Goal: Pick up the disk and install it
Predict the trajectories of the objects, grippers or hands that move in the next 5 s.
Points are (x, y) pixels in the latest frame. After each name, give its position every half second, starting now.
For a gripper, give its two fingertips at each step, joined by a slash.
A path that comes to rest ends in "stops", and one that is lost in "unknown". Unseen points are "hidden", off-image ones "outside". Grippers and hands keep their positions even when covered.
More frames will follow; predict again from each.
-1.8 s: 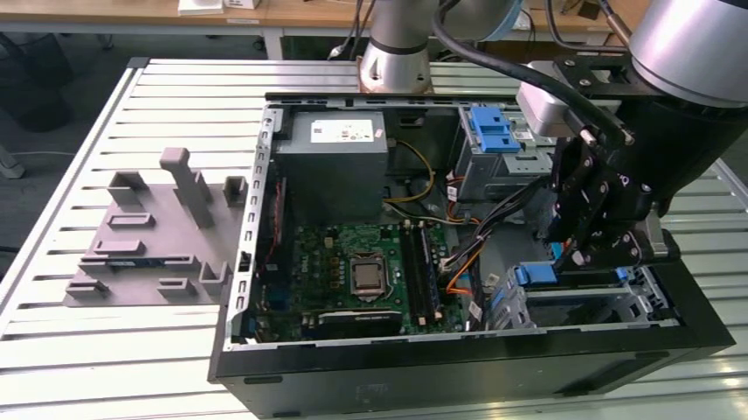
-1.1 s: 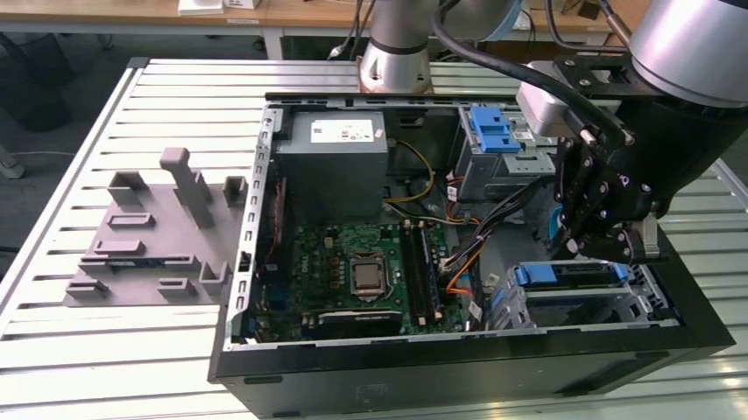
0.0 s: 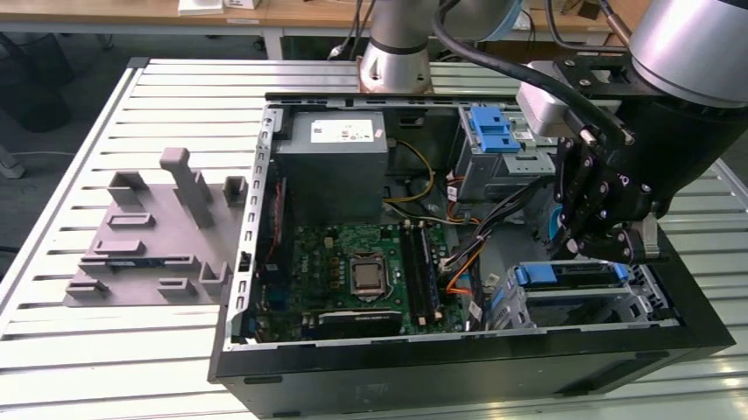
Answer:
black two-finger gripper: (554, 257)/(553, 239) (554, 257)/(553, 239) (561, 257)/(560, 239) (574, 257)/(573, 239) (589, 256)/(587, 239) (601, 254)/(599, 238) (604, 254)/(602, 238) (605, 254)/(603, 238) (605, 253)/(603, 236) (604, 249)/(602, 232) (601, 240)/(599, 223)

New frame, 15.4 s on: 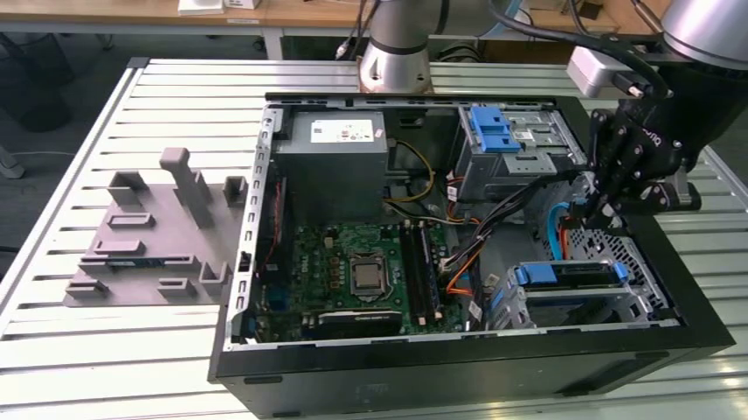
black SATA power connector with wires: (576, 223) (577, 224) (577, 224) (577, 225) (580, 230) (581, 235) (581, 240) (582, 246) (582, 248) (582, 251) (582, 254)
black two-finger gripper: (586, 225)/(584, 219) (586, 227)/(585, 221) (586, 228)/(585, 222) (587, 230)/(586, 224) (590, 236)/(589, 231) (590, 242)/(589, 236) (589, 248)/(588, 242) (590, 255)/(589, 250) (589, 258)/(588, 252) (589, 261)/(588, 255) (589, 266)/(588, 260)

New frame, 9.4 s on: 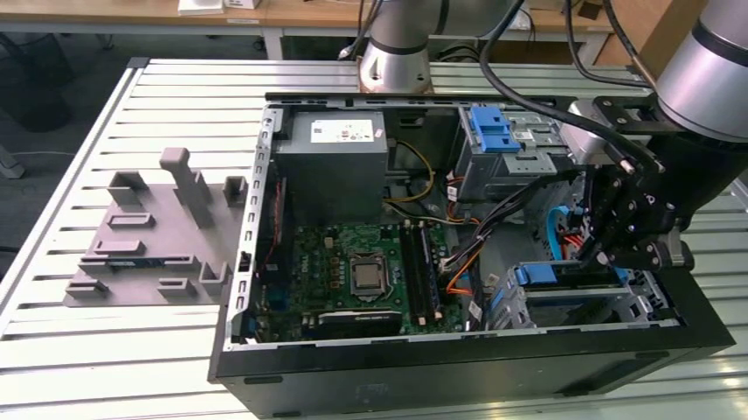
black two-finger gripper: (584, 273)/(583, 267) (585, 270)/(584, 263) (586, 267)/(584, 259) (586, 264)/(585, 254) (587, 261)/(586, 251) (587, 261)/(586, 251) (587, 261)/(586, 251) (587, 261)/(586, 251) (584, 261)/(583, 251) (583, 259)/(582, 249) (585, 254)/(584, 244)

